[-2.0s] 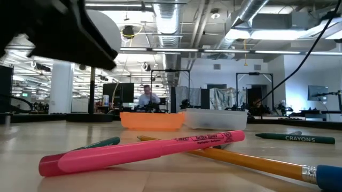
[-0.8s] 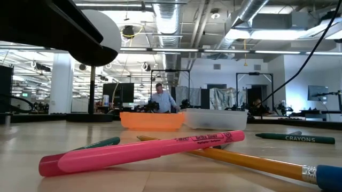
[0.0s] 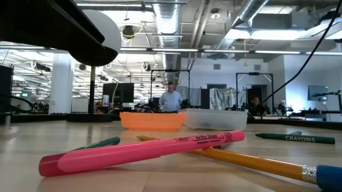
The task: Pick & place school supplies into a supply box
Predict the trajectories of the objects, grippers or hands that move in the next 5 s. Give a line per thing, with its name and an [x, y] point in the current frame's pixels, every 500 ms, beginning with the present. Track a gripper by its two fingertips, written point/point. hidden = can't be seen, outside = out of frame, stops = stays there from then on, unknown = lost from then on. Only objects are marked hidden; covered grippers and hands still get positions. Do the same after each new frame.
dark teal crayon: hidden hidden hidden [312, 104] [238, 96] [216, 101] hidden hidden hidden hidden hidden
robot's left gripper: [103, 41]/[102, 50] [103, 41]/[102, 50] [103, 41]/[102, 50] [103, 41]/[102, 50] [103, 41]/[103, 50] [104, 41]/[103, 50] [113, 44]/[115, 53] [114, 85]/[116, 93] [106, 105]/[108, 111] [105, 121]/[113, 121] [109, 124]/[120, 125]
robot's right gripper: outside outside outside [304, 94]/[304, 94] [230, 92]/[230, 92] [208, 100]/[208, 100] [206, 102]/[210, 102] [204, 85]/[209, 84] [245, 44]/[247, 43] [303, 8]/[299, 6] [300, 9]/[296, 7]

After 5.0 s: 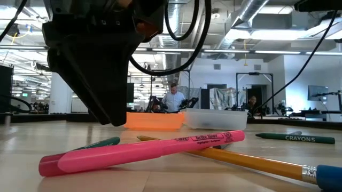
green crayon: [91, 148] [83, 150] [72, 150] [55, 148] [56, 146] [76, 134] [125, 101] [171, 81] [200, 90] hidden hidden
robot's left gripper: [109, 124]/[119, 126] [97, 151]/[106, 158] [58, 164]/[63, 173] [31, 170]/[31, 176] [61, 164]/[60, 166] [77, 156]/[77, 157] [108, 99]/[108, 99] [170, 83]/[171, 83] [201, 90]/[202, 90] [198, 101]/[201, 101] [193, 96]/[200, 97]
robot's right gripper: [300, 10]/[296, 9] [301, 11]/[297, 10] [301, 11]/[297, 10] [302, 12]/[297, 11] [302, 12]/[297, 11] [302, 12]/[297, 11] [301, 12]/[297, 11] [301, 12]/[297, 11] [301, 12]/[297, 11] [304, 17]/[299, 16] [308, 35]/[302, 34]

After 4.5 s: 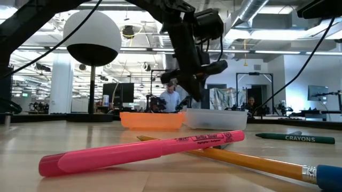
gray crayon: [293, 134] [293, 134] [293, 134] [293, 134] [293, 134] [293, 134] [304, 135] [312, 135] [313, 135] [315, 135] [319, 135]
robot's left gripper: [198, 101]/[201, 101] [193, 96]/[200, 97] [156, 80]/[158, 86] [122, 41]/[123, 51] [114, 33]/[115, 43] [117, 33]/[118, 42] [118, 31]/[119, 41] [119, 32]/[120, 42] [118, 33]/[120, 42] [116, 35]/[117, 45] [114, 38]/[114, 47]
robot's right gripper: [304, 17]/[299, 16] [308, 35]/[302, 34] [301, 71]/[297, 69] [284, 99]/[289, 99] [290, 126]/[297, 125] [288, 127]/[297, 127] [290, 142]/[300, 141] [310, 140]/[316, 137] [324, 144]/[327, 140] [329, 143]/[330, 142] [328, 139]/[328, 139]

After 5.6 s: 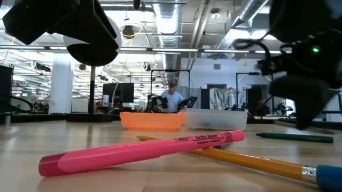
gray crayon: [305, 127] [263, 98] hidden hidden hidden hidden hidden hidden hidden hidden hidden
robot's left gripper: [114, 37]/[115, 47] [114, 37]/[115, 47] [114, 37]/[115, 47] [114, 37]/[115, 47] [116, 37]/[117, 47] [122, 41]/[123, 51] [139, 71]/[139, 81] [172, 78]/[171, 83] [184, 79]/[193, 79] [177, 126]/[183, 138] [172, 156]/[177, 173]
robot's right gripper: [304, 128]/[304, 128] [264, 98]/[264, 98] [217, 99]/[217, 99] [201, 98]/[203, 98] [203, 97]/[208, 97] [230, 78]/[231, 76] [288, 45]/[284, 43] [320, 31]/[314, 28] [316, 30]/[311, 28] stops

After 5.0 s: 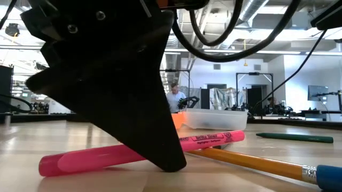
pink highlighter: [142, 153] [163, 148] [176, 93] [189, 83] [201, 100] [204, 104] hidden hidden hidden hidden hidden
robot's left gripper: [172, 156]/[177, 173] [177, 157]/[178, 160] [181, 107]/[182, 109] [191, 78]/[192, 79] [204, 102]/[206, 103] [205, 105]/[207, 106] [203, 103]/[211, 105] [175, 66]/[179, 72] [147, 11]/[151, 19] [98, 30]/[101, 39] [98, 19]/[103, 20]
robot's right gripper: [318, 28]/[313, 26] [318, 29]/[313, 26] [318, 29]/[313, 26] [318, 29]/[313, 26] [317, 33]/[312, 30] [317, 33]/[312, 30] [318, 32]/[313, 30] [306, 54]/[302, 51] [304, 57]/[300, 55] [286, 61]/[284, 58] [265, 68]/[265, 65]

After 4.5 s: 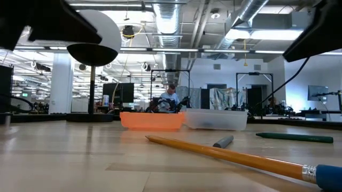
green crayon: [295, 138] [295, 138] [295, 138] [295, 138] [295, 138] [295, 138] [295, 138] [295, 138] [295, 138] [291, 137] [286, 136]
robot's left gripper: [98, 30]/[101, 39] [98, 19]/[103, 20] outside outside [253, 31]/[261, 38] outside [108, 30]/[104, 25] [96, 45]/[94, 44] stops
robot's right gripper: [286, 61]/[284, 58] [265, 68]/[265, 65] [266, 68]/[265, 65] [274, 67]/[272, 63] [281, 66]/[279, 62] [280, 65]/[278, 61] [267, 65]/[267, 63] [262, 95]/[263, 94] [278, 109]/[276, 108] [285, 131]/[283, 128] [290, 138]/[286, 134]

